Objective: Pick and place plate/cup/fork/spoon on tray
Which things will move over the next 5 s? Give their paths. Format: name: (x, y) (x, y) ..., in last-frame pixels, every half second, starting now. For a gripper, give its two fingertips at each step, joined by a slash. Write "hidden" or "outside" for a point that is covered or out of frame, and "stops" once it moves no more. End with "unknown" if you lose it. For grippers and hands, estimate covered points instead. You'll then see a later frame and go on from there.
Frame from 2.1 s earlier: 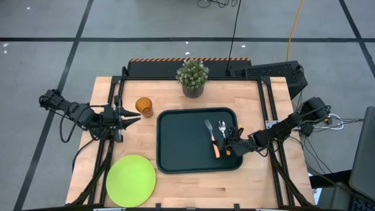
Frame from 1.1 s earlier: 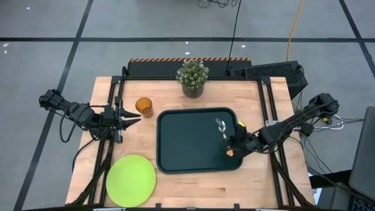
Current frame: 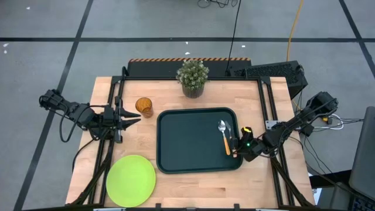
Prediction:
robot's left gripper: (141, 116)/(141, 119) (141, 116)/(141, 120) (141, 116)/(142, 119) (141, 116)/(141, 119) (142, 119)/(141, 122) (143, 119)/(143, 122) (138, 108)/(138, 111) (136, 102)/(137, 106) (136, 102)/(137, 106) (137, 103)/(137, 107) (137, 106)/(137, 110)
robot's right gripper: (230, 142)/(231, 142) (229, 142)/(230, 142) (228, 142)/(231, 142) (228, 142)/(231, 141) (222, 133)/(224, 130) (230, 111)/(232, 105) (216, 98)/(221, 94) (224, 122)/(227, 120) (227, 139)/(229, 138) (231, 140)/(231, 140) (227, 140)/(227, 140)

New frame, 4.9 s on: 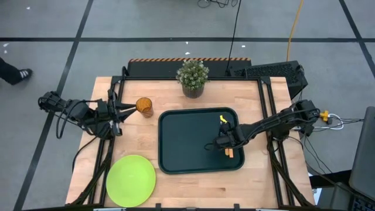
robot's right gripper: (228, 140)/(228, 140) (227, 142)/(227, 142) (227, 140)/(227, 140) (230, 139)/(230, 139) (229, 140)/(229, 140) (229, 144)/(229, 144) (229, 143)/(229, 143) (231, 129)/(231, 129) (229, 122)/(229, 122) (229, 122)/(229, 122) (231, 119)/(231, 119)

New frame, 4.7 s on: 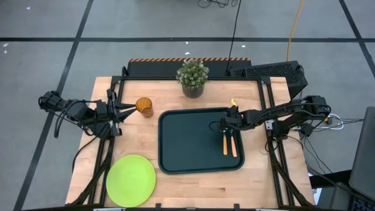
robot's right gripper: (229, 121)/(229, 121) (231, 119)/(231, 119) (228, 122)/(228, 122) (232, 123)/(232, 123) (231, 122)/(231, 122) (228, 119)/(228, 119) (228, 119)/(228, 119) (228, 119)/(228, 119) (228, 120)/(228, 120) (223, 121)/(223, 121) (225, 136)/(225, 136)

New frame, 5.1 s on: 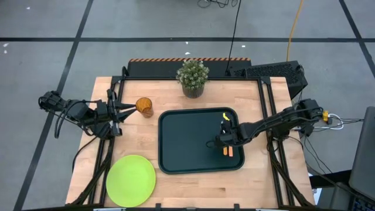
robot's left gripper: (137, 106)/(137, 109) (137, 106)/(137, 109) (137, 106)/(137, 109) (137, 106)/(137, 109) (137, 106)/(137, 109) (138, 107)/(138, 111) (140, 108)/(141, 111) (139, 108)/(141, 111) (138, 105)/(140, 110) (142, 107)/(143, 115) (141, 111)/(142, 114)
robot's right gripper: (225, 137)/(225, 137) (228, 137)/(228, 137) (229, 137)/(229, 137) (229, 137)/(229, 137) (216, 127)/(216, 127) (232, 115)/(232, 115) (218, 111)/(218, 111) (212, 105)/(212, 105) (214, 104)/(214, 104) stops

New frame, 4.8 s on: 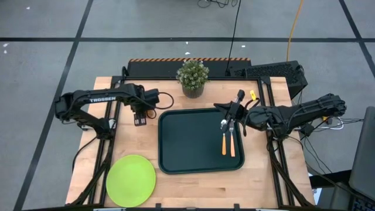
amber cup: (145, 107) (144, 106) (147, 106) (157, 108) (164, 111) (167, 114) stops
robot's left gripper: (142, 109)/(142, 115) (140, 112)/(140, 112) (148, 109)/(148, 109) (156, 118)/(156, 118) (165, 119)/(165, 119) (170, 120)/(170, 121) (169, 123)/(169, 123) (169, 122)/(170, 124) (166, 118)/(167, 122) (163, 121)/(164, 124) (140, 147)/(141, 150)
robot's right gripper: (215, 104)/(215, 104) (216, 103)/(216, 103) (218, 99)/(218, 99) (218, 97)/(218, 97) (218, 97)/(218, 97) (221, 95)/(221, 95) stops

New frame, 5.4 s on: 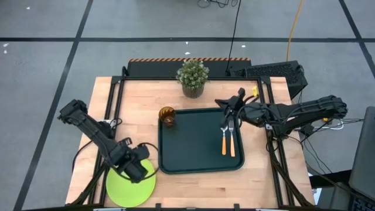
lime green plate: (131, 181) (131, 181) (131, 181) (131, 181) (131, 179) (132, 175) (134, 168) stops
robot's left gripper: (137, 159)/(139, 162) (149, 179)/(150, 182) (135, 169)/(137, 173) (127, 166)/(128, 169) (131, 158)/(132, 161) (136, 153)/(137, 156) (141, 144)/(142, 147) (140, 134)/(142, 137) (143, 145)/(145, 148) (154, 196)/(155, 198) (137, 197)/(138, 200)
robot's right gripper: (217, 99)/(217, 99) (209, 136)/(209, 136) (209, 152)/(209, 152) (211, 157)/(211, 157) (211, 157)/(211, 157) (211, 157)/(211, 157) stops

